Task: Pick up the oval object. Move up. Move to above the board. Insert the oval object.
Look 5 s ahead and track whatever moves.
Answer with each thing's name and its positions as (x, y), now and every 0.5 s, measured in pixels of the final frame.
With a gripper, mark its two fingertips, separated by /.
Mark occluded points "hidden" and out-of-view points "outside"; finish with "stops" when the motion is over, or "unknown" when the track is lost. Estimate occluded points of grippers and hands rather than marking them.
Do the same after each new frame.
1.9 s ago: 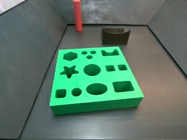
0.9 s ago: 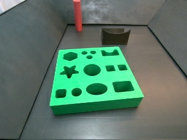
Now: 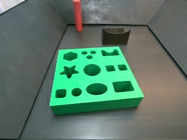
red oval peg: (78, 16) (78, 16) (78, 16) (78, 16) (78, 16) (78, 16) (78, 16) (78, 15) (78, 15) (77, 15) (76, 7)
gripper: (87, 2)/outside (84, 3)/outside (81, 3)/outside (79, 3)/outside (78, 6)/(74, 1) (77, 7)/(76, 2) (79, 11)/(77, 6) (78, 13)/(77, 11) (78, 13)/(77, 11) (77, 13)/(77, 11) (77, 3)/(76, 2)

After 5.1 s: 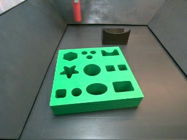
red oval peg: (76, 5) (78, 0) hidden hidden hidden hidden hidden (88, 0) (91, 0) (91, 0) (94, 2)
gripper: (77, 2)/(76, 0) outside outside outside outside outside outside outside outside outside outside

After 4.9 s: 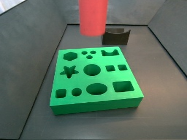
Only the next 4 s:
red oval peg: (93, 0) (97, 9) (101, 18) (104, 28) (105, 40) (103, 52) (102, 59) (103, 63) (104, 68)
gripper: outside (110, 4)/(88, 4) (113, 14)/(92, 13) (115, 26)/(94, 25) (115, 41)/(95, 40) (113, 54)/(95, 53) (111, 60)/(93, 59) (110, 62)/(93, 61) (112, 71)/(96, 69)

